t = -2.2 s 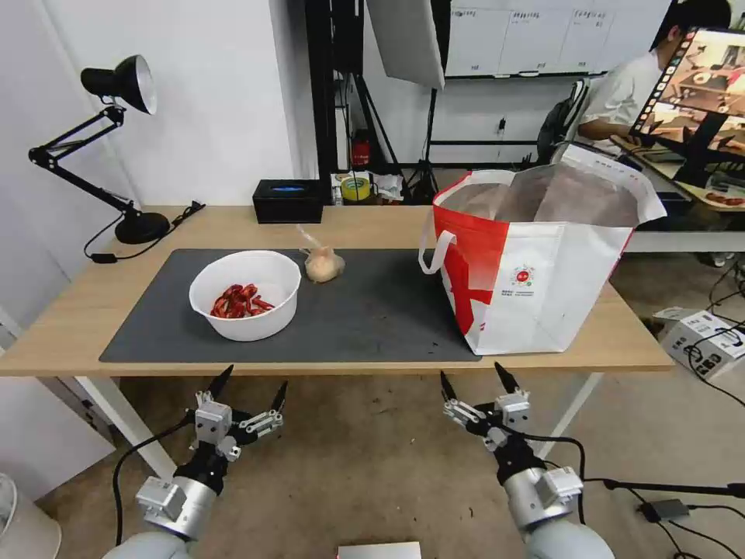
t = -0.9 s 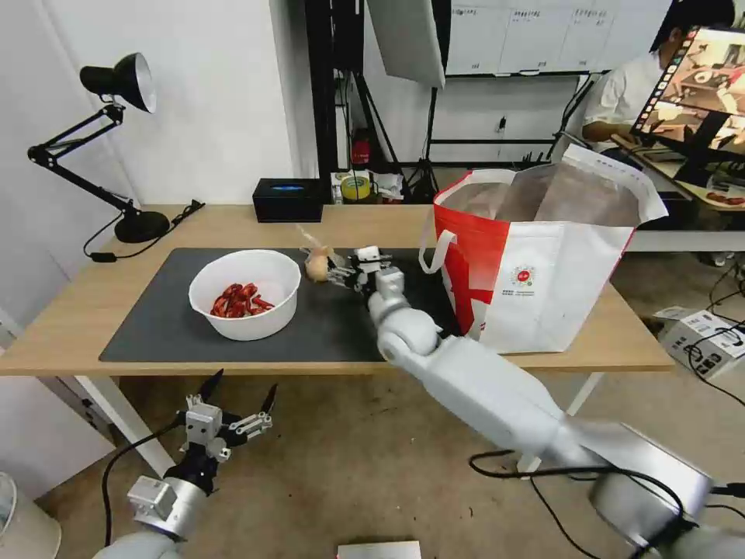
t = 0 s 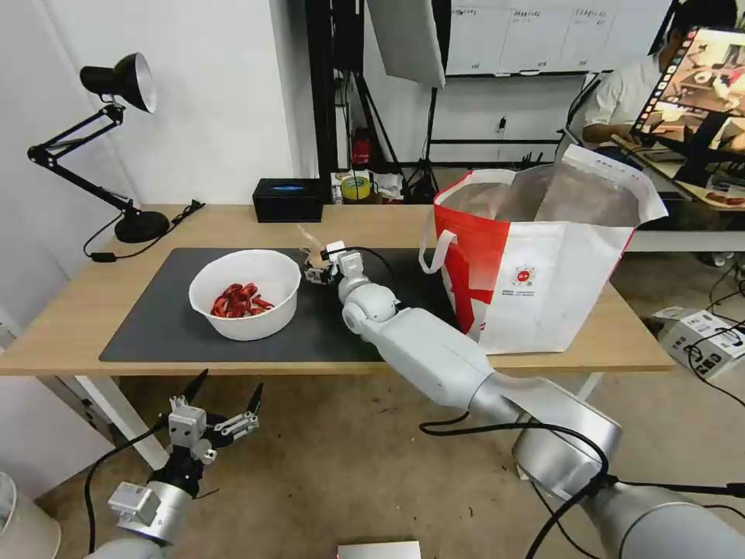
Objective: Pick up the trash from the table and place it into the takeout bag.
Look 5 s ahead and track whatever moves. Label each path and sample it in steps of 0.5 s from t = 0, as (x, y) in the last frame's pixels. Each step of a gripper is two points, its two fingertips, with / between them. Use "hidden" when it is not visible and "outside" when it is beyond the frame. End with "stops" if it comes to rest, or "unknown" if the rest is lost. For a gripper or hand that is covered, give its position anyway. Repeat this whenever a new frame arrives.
small knotted plastic bag of food scraps: (322, 262) (322, 262) (322, 262) (322, 258) (371, 218) (431, 168) (519, 146) (542, 165) (542, 168) hidden hidden
robot's left gripper: (207, 372)/(262, 384) (205, 370)/(260, 382) (205, 369)/(261, 381) (206, 365)/(262, 378) (209, 369)/(265, 382) (211, 374)/(267, 387) (229, 374)/(284, 388) stops
robot's right gripper: (347, 252)/(310, 263) (342, 256)/(306, 269) (342, 262)/(307, 274) (335, 266)/(320, 271) (341, 250)/(339, 251) (404, 191)/(401, 191) (521, 152)/(519, 152) (537, 184)/(535, 184) (545, 186)/(525, 187) (557, 189)/(506, 194) (552, 182)/(494, 190)

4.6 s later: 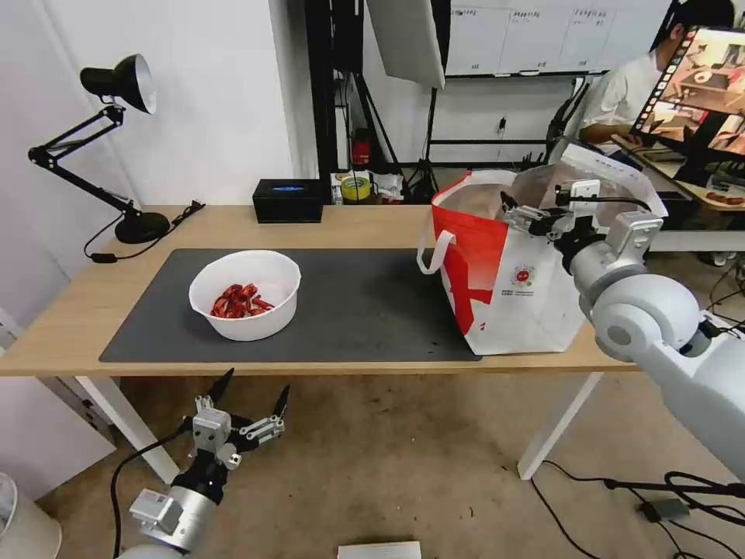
robot's left gripper: (233, 372)/(288, 386) (232, 368)/(287, 383) (228, 368)/(283, 381) (227, 369)/(282, 382) (227, 369)/(282, 382) (223, 367)/(278, 379) (177, 306)/(235, 313) (166, 273)/(218, 281) (161, 275)/(207, 272) (171, 286)/(215, 277) (177, 301)/(221, 290)
robot's right gripper: (559, 189)/(504, 195) (542, 191)/(483, 200) (522, 261)/(463, 275) (518, 337)/(462, 349) (509, 375)/(456, 385) stops

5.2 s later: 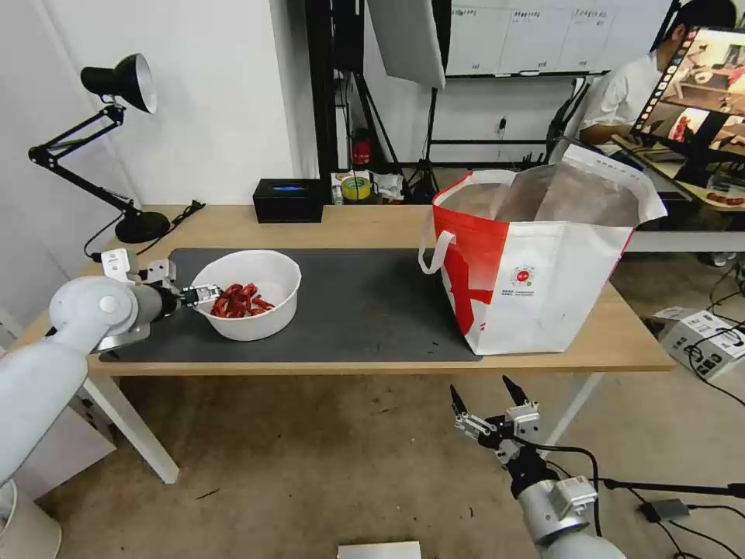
white bowl of red shells: (246, 295) (247, 294) (247, 294) (253, 294) (303, 254) (364, 204) (424, 154) (458, 151) (484, 159) (510, 167) (531, 207)
robot's left gripper: (177, 302)/(221, 291) (182, 304)/(221, 294) (196, 300)/(212, 295) (210, 294)/(210, 294) (241, 249)/(241, 249) (310, 200)/(310, 200) (359, 139)/(359, 139) (422, 131)/(422, 131) (443, 141)/(444, 141) (452, 141)/(452, 141) (482, 182)/(482, 182)

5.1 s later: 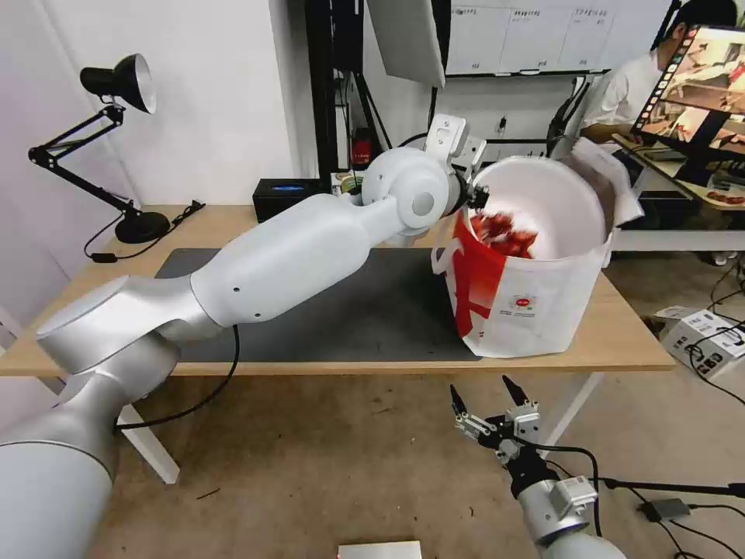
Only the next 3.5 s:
robot's left gripper: (476, 193)/(481, 194) (450, 182)/(484, 189) (363, 174)/(414, 183) (273, 246)/(320, 255) (242, 291)/(289, 298) (202, 334)/(252, 342) (166, 379)/(219, 383) (158, 397)/(212, 400)

